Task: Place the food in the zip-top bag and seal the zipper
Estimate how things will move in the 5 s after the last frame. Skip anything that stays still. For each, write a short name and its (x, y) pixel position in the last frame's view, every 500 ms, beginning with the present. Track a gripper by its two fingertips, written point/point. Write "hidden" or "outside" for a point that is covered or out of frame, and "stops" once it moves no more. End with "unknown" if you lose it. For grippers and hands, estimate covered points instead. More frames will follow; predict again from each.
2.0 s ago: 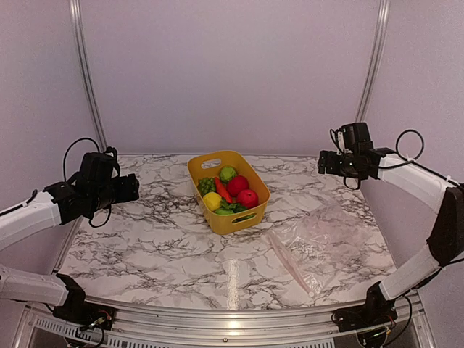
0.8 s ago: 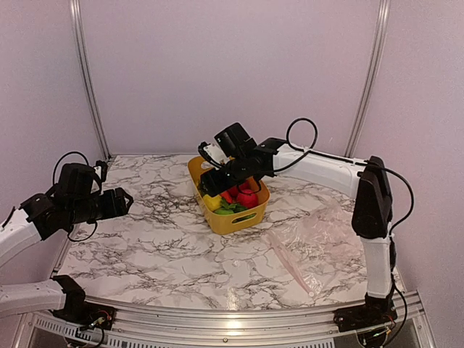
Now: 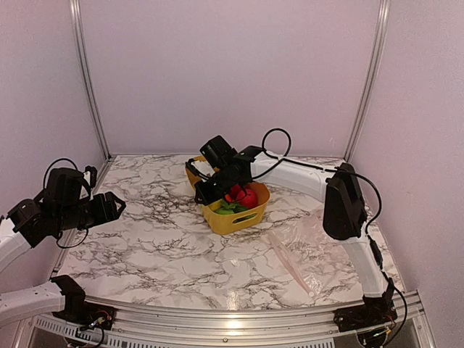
yellow plastic basket: (228, 194) (192, 209) (193, 218) (193, 220) (173, 217) (159, 215) stops
clear zip-top bag: (319, 245) (319, 245) (319, 245) (319, 245) (319, 245) (319, 245) (321, 245) (318, 239) (279, 204) (258, 188) (251, 184)
dark red round fruit: (236, 187) (195, 197) (193, 208) (192, 210) (174, 207) (159, 205) stops
red apple: (247, 199) hidden hidden (214, 214) (195, 210) (180, 207) stops
green pear: hidden (175, 196) (171, 208) (170, 210) (153, 208) (139, 206) stops
orange carrot: (223, 192) (180, 211) (182, 223) (183, 226) (165, 223) (151, 221) stops
yellow lemon: (212, 203) (194, 224) (200, 234) (201, 236) (181, 232) (166, 229) stops
green grapes: hidden (171, 215) (171, 229) (171, 232) (153, 228) (140, 226) stops
green leafy vegetable: (232, 210) (227, 220) (227, 226) (227, 227) (207, 223) (191, 220) stops
robot's left gripper: (106, 211)/(124, 204) (107, 206)/(126, 201) (124, 202)/(143, 197) (139, 204)/(148, 202) (123, 203)/(128, 202) (106, 190)/(124, 186) (117, 179)/(135, 173) (124, 175)/(142, 170) (172, 175)/(190, 171) (212, 177)/(229, 173) (216, 182)/(226, 179)
robot's right gripper: (197, 202)/(200, 201) (193, 228)/(193, 228) (198, 236)/(201, 226) (252, 200)/(260, 195) (275, 227)/(284, 223) (280, 254)/(290, 248) (288, 258)/(297, 254) (294, 251)/(294, 251) (257, 194)/(257, 194) (238, 190)/(238, 190) (234, 183)/(234, 183)

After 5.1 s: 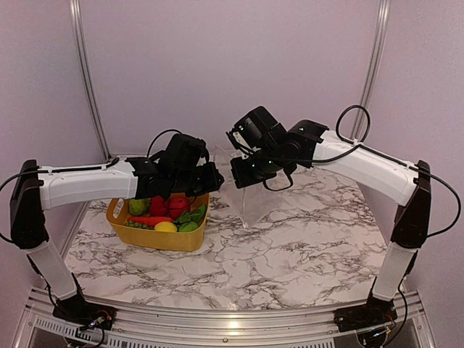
clear zip-top bag: (249, 183) (249, 183) (252, 177) (266, 166) (273, 163) (294, 156) (291, 169) (282, 180) (282, 183) (280, 185) (277, 188)
dark red round fruit: (159, 205) (159, 205) (159, 205) (159, 205) (159, 205) (159, 205) (159, 205) (159, 205) (159, 206) (163, 196) (170, 177)
robot's left gripper: (218, 181)/(222, 180) (224, 176)/(224, 176) (230, 169)/(230, 169) (224, 180)/(238, 174) (210, 171)/(229, 166) (149, 190)/(175, 185) (133, 203)/(156, 198) (143, 199)/(164, 197) (149, 203)/(169, 201) (150, 201)/(166, 201) (155, 174)/(171, 171)
robot's right gripper: (238, 177)/(238, 177) (244, 186)/(253, 183) (242, 182)/(245, 181) (273, 153)/(273, 153) (278, 163)/(278, 163) (302, 151)/(302, 151) (287, 173)/(287, 173) (279, 177)/(279, 177) (278, 182)/(278, 182) (278, 182)/(278, 182) (274, 184)/(274, 184)

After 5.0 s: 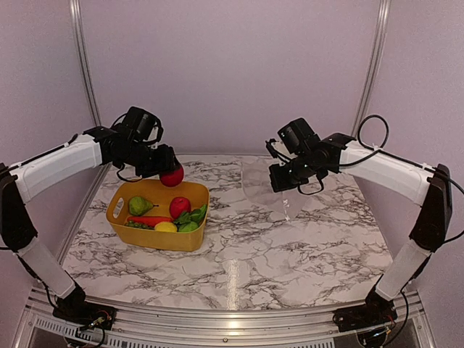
clear zip-top bag: (277, 188) (269, 186) (261, 179) (265, 182) (267, 181) (279, 172) (307, 160) (310, 165) (292, 180) (288, 185) (287, 186)
dark red round fruit: (171, 175) (226, 154) (245, 168) (247, 176) (270, 195) (293, 199) (309, 193) (322, 190) (312, 195) stops
robot's left gripper: (163, 171)/(179, 167) (218, 154)/(230, 147) (235, 167)/(248, 160) (235, 167)/(250, 159) (237, 160)/(259, 148) (216, 116)/(240, 108) (160, 166)/(186, 164) (159, 191)/(184, 190) (160, 192)/(184, 192) (163, 190)/(187, 191) (168, 201)/(191, 203)
robot's right gripper: (272, 184)/(272, 184) (262, 180)/(262, 180) (256, 173)/(256, 173) (256, 169)/(256, 169) (257, 168)/(257, 168) (272, 161)/(272, 161) (323, 141)/(323, 141) (318, 154)/(318, 154) (287, 174)/(287, 174) (284, 178)/(284, 178) (281, 182)/(281, 182)

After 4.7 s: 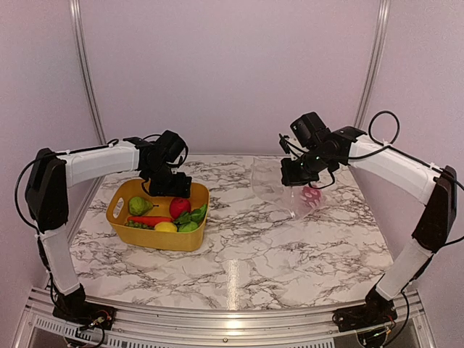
clear zip-top bag: (288, 186) (286, 186) (286, 186) (279, 184) (276, 183) (273, 183) (273, 183) (273, 180) (272, 176) stops
dark red round fruit: (311, 196) (311, 196) (310, 196) (305, 197) (302, 198) (295, 199) (295, 199) (294, 203) stops
red apple: (180, 207) (179, 208) (175, 202) (209, 167) (249, 152) (253, 159) (252, 160) (252, 165) (267, 179) (276, 188) (274, 189)
robot's left gripper: (165, 194)/(189, 196) (168, 207)/(190, 209) (164, 200)/(183, 202) (187, 167)/(204, 159) (240, 157)/(254, 146) (244, 166)/(259, 154) (242, 168)/(259, 153) (240, 164)/(263, 146) (241, 136)/(263, 118) (194, 129)/(224, 123) (144, 180)/(172, 181)
robot's right gripper: (283, 181)/(283, 181) (280, 182)/(280, 182) (277, 182)/(277, 182) (267, 175)/(268, 175) (266, 175)/(267, 175) (263, 170)/(263, 170) (262, 170)/(263, 170) (263, 163)/(263, 163) (268, 156)/(268, 156) stops

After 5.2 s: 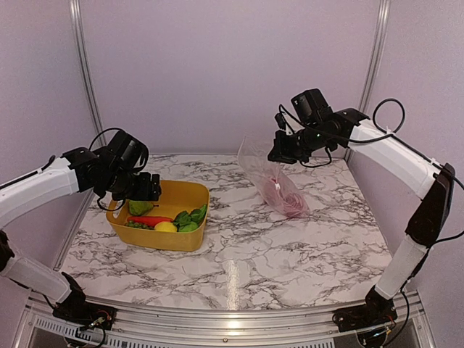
green pear: (140, 206) (140, 206) (140, 206) (141, 206) (146, 206) (151, 208) (152, 209) (154, 210) (157, 203) (169, 174) (217, 139)
robot's left gripper: (133, 192)/(160, 191) (126, 194)/(154, 195) (131, 188)/(155, 193) (133, 197)/(155, 203) (132, 209)/(154, 215) (135, 195)/(157, 202) (145, 194)/(165, 204) (148, 203)/(168, 215) (146, 207)/(163, 216) (153, 172)/(173, 176) (205, 140)/(223, 137)
robot's right gripper: (269, 158)/(270, 158) (267, 160)/(267, 160) (268, 162)/(268, 162) (272, 166)/(273, 166) (276, 165)/(277, 165) (276, 166)/(276, 166) (277, 166)/(277, 166) (277, 166)/(277, 166) (276, 167)/(276, 167) (277, 163)/(278, 163) (276, 157)/(276, 157)

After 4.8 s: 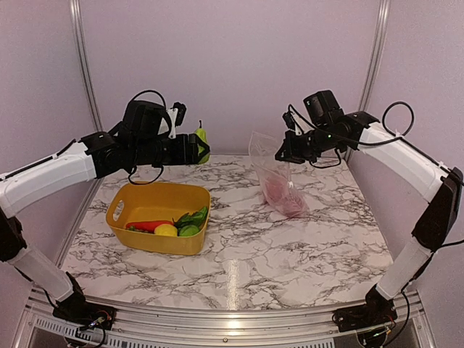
dark red round fruit: (291, 204) (291, 204) (291, 204) (292, 204) (295, 204) (295, 205) (294, 206) (286, 205) (278, 201) (290, 203) (298, 204)
red apple: (274, 190) (274, 190) (274, 190) (273, 191) (274, 184) (274, 185) (272, 186) (264, 186) (255, 183) (267, 185) (276, 187)
green pear: (200, 146) (254, 123) (262, 146) (264, 160) (276, 194) (276, 196) (275, 198) (270, 197) (263, 191) (271, 193) (278, 195)
robot's left gripper: (189, 151)/(208, 149) (247, 130)/(263, 124) (255, 155)/(273, 148) (253, 167)/(273, 161) (253, 139)/(282, 134) (232, 140)/(257, 135) (238, 160)/(252, 157) (247, 153)/(248, 153) (254, 143)/(264, 138) (211, 154)/(236, 145) (157, 201)/(184, 204)
robot's right gripper: (277, 157)/(277, 157) (273, 156)/(273, 156) (276, 156)/(276, 156) (279, 152)/(279, 152) (279, 150)/(279, 150) (280, 152)/(280, 152) (273, 155)/(273, 155) (271, 156)/(271, 156) (293, 138)/(293, 138) (286, 156)/(286, 156) (275, 159)/(275, 159)

